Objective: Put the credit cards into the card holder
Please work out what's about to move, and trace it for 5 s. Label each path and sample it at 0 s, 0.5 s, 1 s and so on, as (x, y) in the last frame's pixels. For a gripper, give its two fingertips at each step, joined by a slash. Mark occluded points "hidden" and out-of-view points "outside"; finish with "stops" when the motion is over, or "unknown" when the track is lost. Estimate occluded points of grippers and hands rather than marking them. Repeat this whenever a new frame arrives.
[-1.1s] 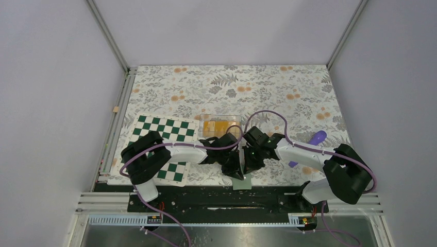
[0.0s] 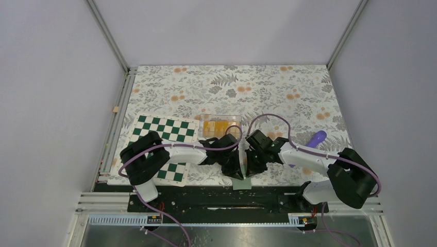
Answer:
robot's left gripper: (242, 178)/(243, 178) (242, 178)/(242, 178) (240, 178)/(241, 178) (240, 176)/(240, 176) (239, 174)/(239, 174) (238, 174)/(238, 174) (238, 175)/(238, 175) (239, 174)/(239, 174) (235, 173)/(240, 172) (201, 132)/(213, 127) (153, 130)/(173, 126)
robot's right gripper: (247, 176)/(247, 176) (246, 176)/(246, 176) (246, 177)/(246, 177) (248, 175)/(248, 175) (246, 171)/(246, 171) (245, 172)/(245, 172) (242, 173)/(242, 173) (241, 173)/(241, 173) (242, 172)/(242, 172) (257, 142)/(276, 143) (285, 136)/(304, 138)

